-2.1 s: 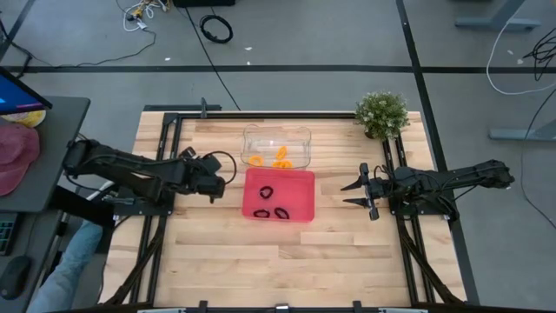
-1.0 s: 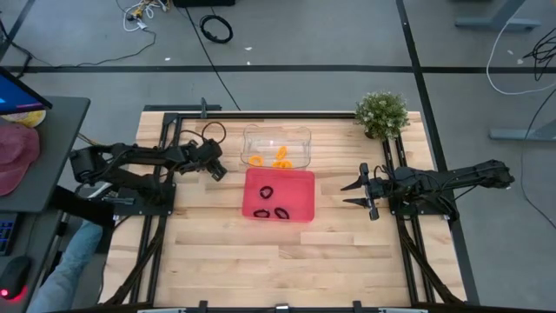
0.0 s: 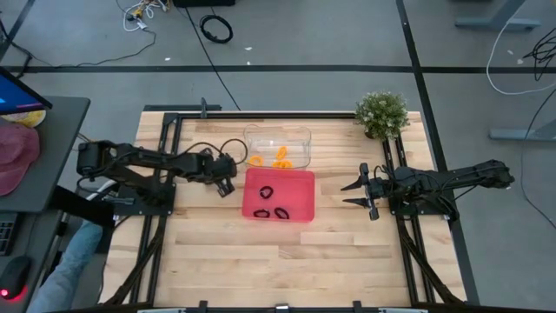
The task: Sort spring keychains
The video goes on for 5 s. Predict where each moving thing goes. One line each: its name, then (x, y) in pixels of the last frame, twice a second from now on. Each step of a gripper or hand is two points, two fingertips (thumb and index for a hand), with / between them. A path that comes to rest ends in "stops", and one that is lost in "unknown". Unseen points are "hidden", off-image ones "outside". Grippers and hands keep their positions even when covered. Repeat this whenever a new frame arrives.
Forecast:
robot's left gripper: (224, 173)/(224, 173) (225, 175)/(226, 176) (208, 171)/(214, 179) (211, 175)/(215, 179) (228, 176)/(228, 177) (242, 175)/(243, 176) (257, 189)/(259, 194) (258, 184)/(260, 189) stops

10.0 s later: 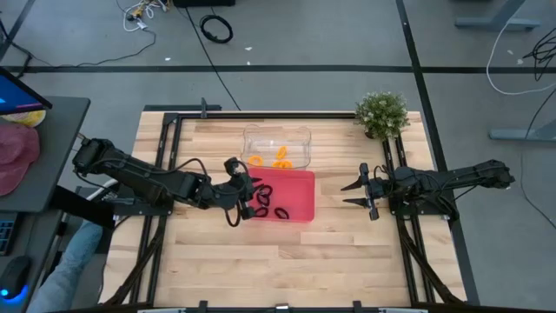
robot's left gripper: (262, 179)/(263, 183) (262, 179)/(264, 183) (266, 177)/(267, 182) (268, 179)/(269, 183) (268, 181)/(270, 185) (269, 182)/(270, 186) (270, 180)/(272, 184) (270, 176)/(271, 181) (271, 177)/(273, 181) (283, 205)/(282, 210) (286, 174)/(286, 178)

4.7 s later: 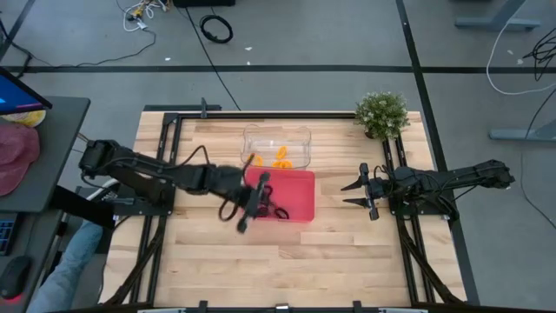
robot's left gripper: (281, 212)/(279, 216) (286, 174)/(286, 178) (291, 180)/(291, 185) (250, 183)/(250, 187) (230, 181)/(229, 186) (215, 162)/(214, 167) (183, 144)/(183, 149) (127, 143)/(127, 148) (94, 152)/(93, 157) (119, 143)/(118, 148) (182, 149)/(183, 154)

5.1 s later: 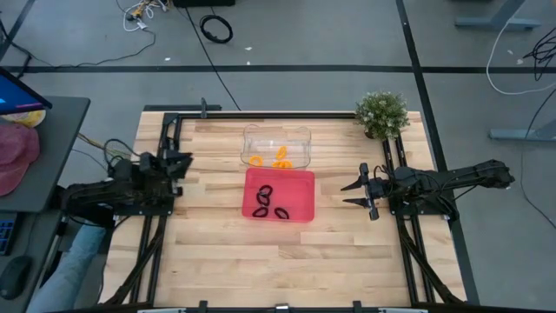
robot's left gripper: (191, 152)/(192, 156) (214, 164)/(215, 168) (216, 169)/(217, 173) (218, 174)/(219, 178) (218, 174)/(219, 178) (218, 174)/(218, 178) (216, 191)/(215, 195) stops

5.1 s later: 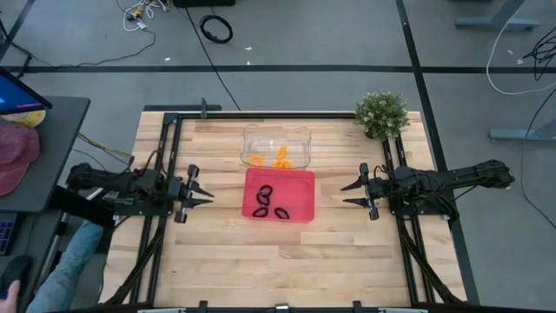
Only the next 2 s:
human hand: (17, 282)/(0, 276) (16, 280)/(3, 269) (16, 279)/(6, 264) stops

